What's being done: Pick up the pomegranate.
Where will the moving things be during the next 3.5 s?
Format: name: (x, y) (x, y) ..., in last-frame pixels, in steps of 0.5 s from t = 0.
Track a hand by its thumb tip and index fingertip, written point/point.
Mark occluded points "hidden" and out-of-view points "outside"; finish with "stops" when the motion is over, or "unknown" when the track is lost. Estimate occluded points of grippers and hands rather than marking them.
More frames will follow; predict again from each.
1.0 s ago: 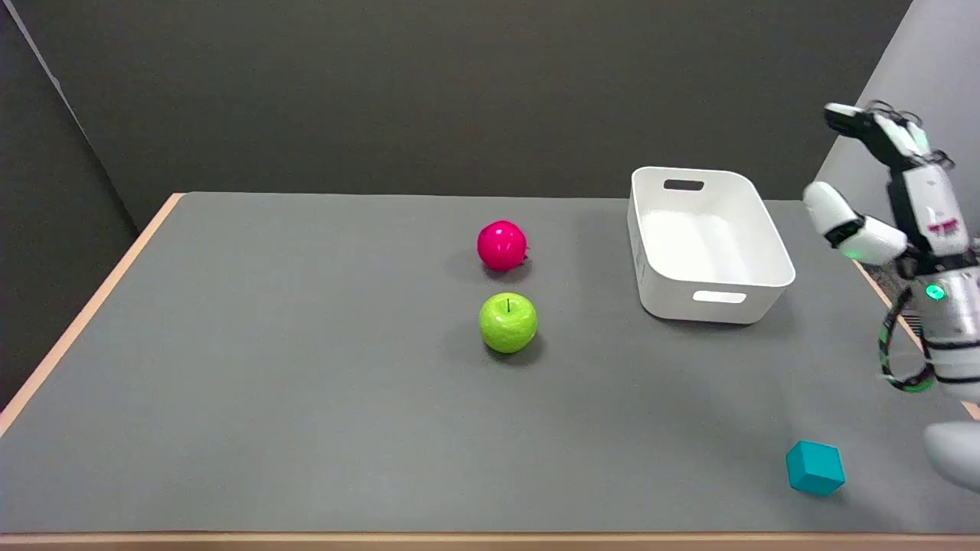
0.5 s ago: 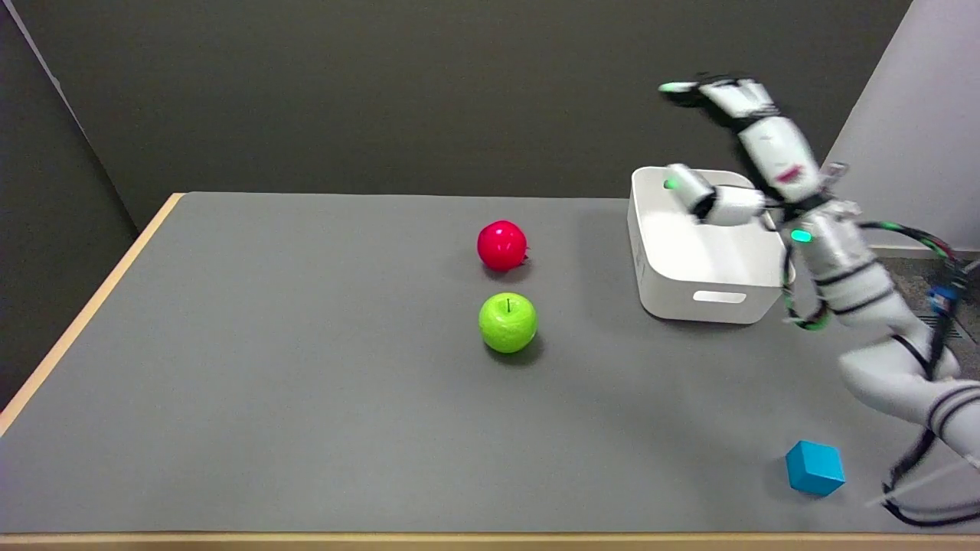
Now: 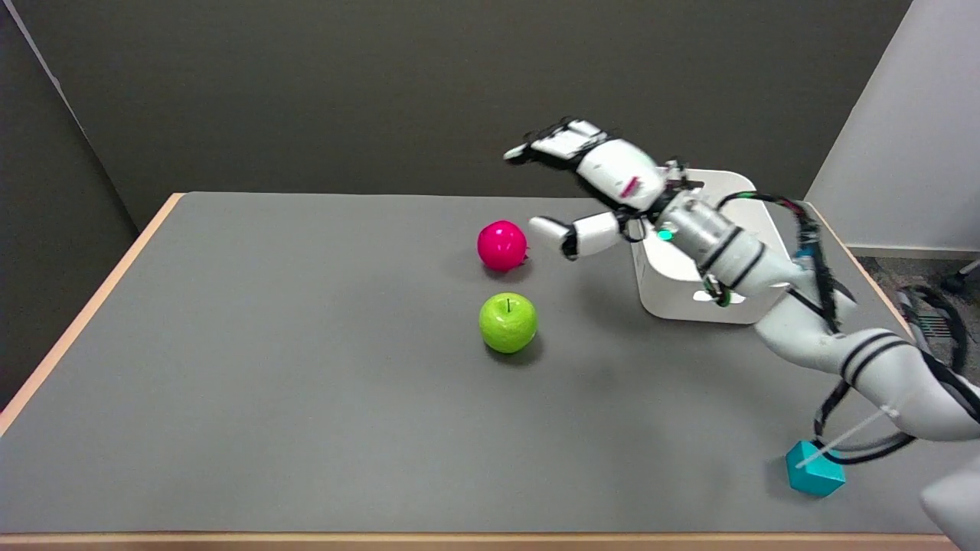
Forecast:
red pomegranate: (502, 245) (502, 245) (502, 245) (502, 245) (504, 251) (506, 258) (506, 256) (501, 219)
robot hand: (531, 223)/(505, 156) (472, 245)/(447, 188) (469, 246)/(449, 197) (485, 262)/(465, 214) (486, 271)/(474, 224) (488, 280)/(482, 233) (487, 281)/(488, 233) (481, 246)/(484, 194)

